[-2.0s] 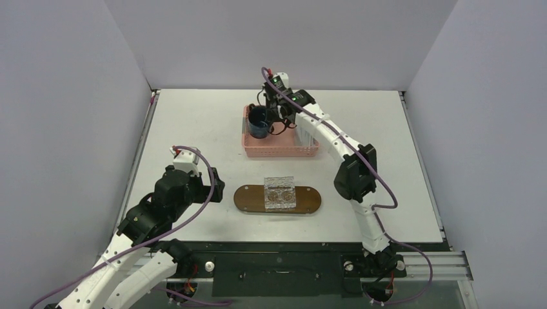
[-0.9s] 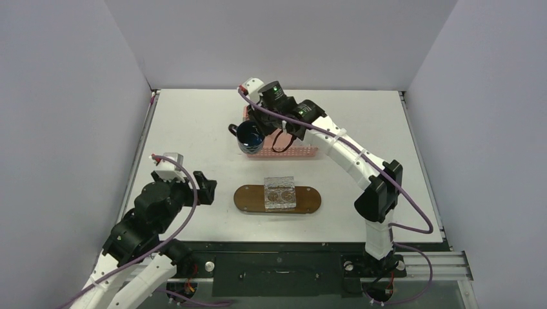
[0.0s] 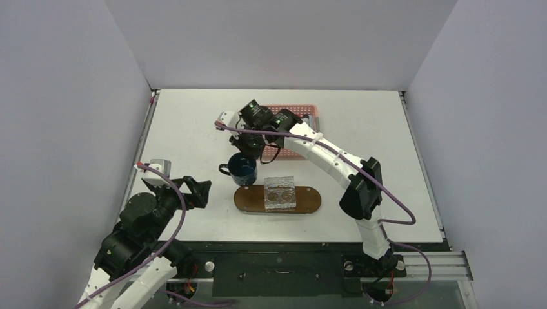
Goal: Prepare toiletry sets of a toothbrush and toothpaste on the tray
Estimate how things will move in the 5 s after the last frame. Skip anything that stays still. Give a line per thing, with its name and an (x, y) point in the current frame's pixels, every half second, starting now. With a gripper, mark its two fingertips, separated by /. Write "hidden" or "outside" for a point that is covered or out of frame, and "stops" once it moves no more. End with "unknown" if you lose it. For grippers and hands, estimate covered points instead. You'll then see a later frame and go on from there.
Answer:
dark blue mug: (242, 169) (243, 184) (241, 191) stops
robot's right gripper: (241, 159)/(241, 159) (242, 175)/(242, 175) (241, 182)/(242, 182) (243, 181)/(243, 181) (244, 180)/(244, 180) (244, 182)/(245, 181) (242, 178)/(244, 173) (246, 141)/(252, 136) (247, 121)/(255, 116) stops

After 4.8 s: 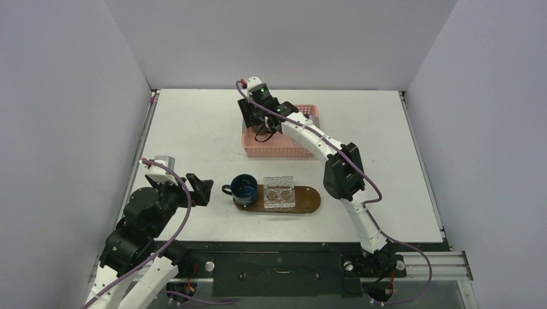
dark green mug: (261, 119) (261, 119) (261, 119) (261, 119) (262, 119) (265, 118) (269, 116) (287, 128) (305, 143) (312, 173) (313, 189)
robot's right gripper: (244, 121)/(253, 116) (244, 120)/(254, 116) (246, 120)/(254, 116) (248, 126)/(254, 123) (252, 123)/(252, 123) (253, 125)/(253, 125) (256, 117)/(256, 116) (267, 119)/(267, 119) (291, 141)/(291, 141) (298, 171)/(299, 171) (300, 189)/(301, 189)

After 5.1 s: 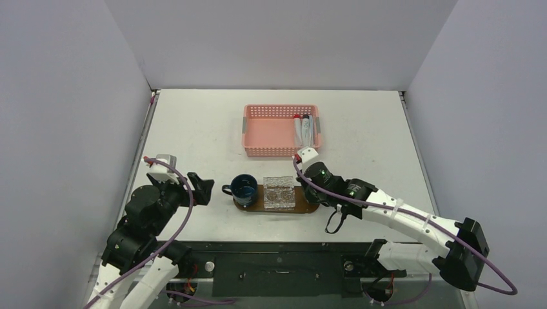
robot's right gripper: (300, 192)/(300, 192) (295, 195)/(295, 195) (292, 198)/(292, 198) (293, 197)/(293, 197) (293, 198)/(293, 198) (294, 199)/(294, 199) (293, 200)/(295, 199) (293, 197)/(296, 195) (296, 181)/(300, 178) (299, 148)/(305, 146) (292, 134)/(300, 132)

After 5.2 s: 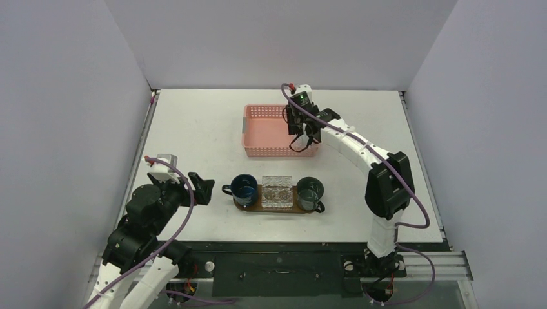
white toothpaste tube with red cap: (298, 130) (298, 130) (298, 130) (298, 130) (298, 130) (299, 127) (298, 127) (289, 155) (277, 179) (272, 193) (266, 197)
robot's left gripper: (188, 178)/(213, 180) (188, 178)/(213, 180) (188, 178)/(213, 180) (188, 178)/(213, 180) (188, 178)/(213, 180) (189, 178)/(214, 180) (192, 177)/(217, 179) (207, 176)/(229, 179) (234, 179)/(248, 180) (249, 187)/(253, 186) (249, 193)/(252, 192)
robot's right gripper: (290, 131)/(298, 129) (287, 127)/(295, 127) (289, 131)/(297, 130) (289, 132)/(295, 131) (290, 135)/(292, 135) (291, 130)/(293, 130) (285, 122)/(287, 122) (279, 159)/(281, 157) (273, 190)/(274, 187) (269, 208)/(269, 205) (263, 206)/(263, 202)

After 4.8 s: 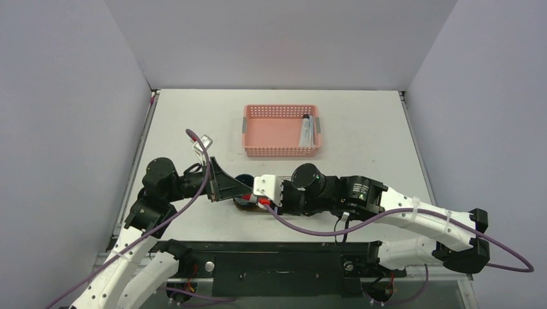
white toothpaste tube with red cap: (268, 196) (262, 199) (260, 198) (259, 197) (261, 193) (263, 183) (260, 174) (257, 173) (255, 175) stops
robot's left gripper: (249, 191)/(252, 190) (249, 194)/(252, 194) (250, 195)/(252, 195) (252, 195)/(253, 195) (254, 193)/(254, 193) (251, 185)/(250, 183) (245, 177)/(243, 176) (243, 177)/(239, 175) (239, 180)/(235, 179) (238, 181)/(234, 180) (237, 183)/(232, 183)
robot's right gripper: (266, 208)/(266, 205) (260, 204)/(260, 200) (260, 203)/(260, 200) (260, 203)/(260, 200) (264, 206)/(264, 192) (281, 191)/(285, 175) (291, 173)/(296, 158) (288, 194)/(287, 177) (292, 194)/(291, 177) (290, 190)/(289, 173) (277, 188)/(276, 175)

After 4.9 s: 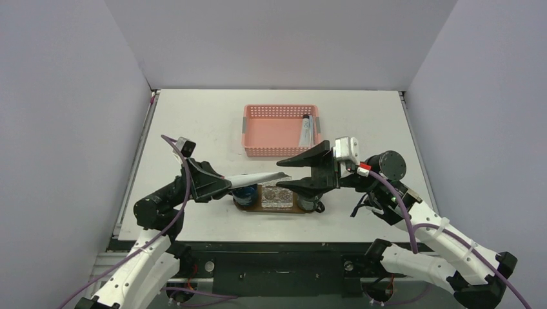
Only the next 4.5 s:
white toothpaste tube with red cap: (254, 179) (252, 180) (251, 180) (252, 181) (259, 179) (269, 170) (276, 166) (277, 168) stops
robot's left gripper: (237, 183)/(232, 182) (237, 184)/(232, 183) (236, 184)/(231, 183) (239, 184)/(230, 183) (245, 178)/(238, 177) (239, 178)/(245, 176) (216, 176)/(233, 178) (207, 179)/(228, 184) stops
robot's right gripper: (277, 189)/(276, 174) (273, 188)/(271, 177) (271, 183)/(271, 182) (271, 184)/(271, 184) (275, 183)/(275, 183) (282, 173)/(282, 173) (278, 165)/(278, 165) (275, 171)/(275, 171) stops

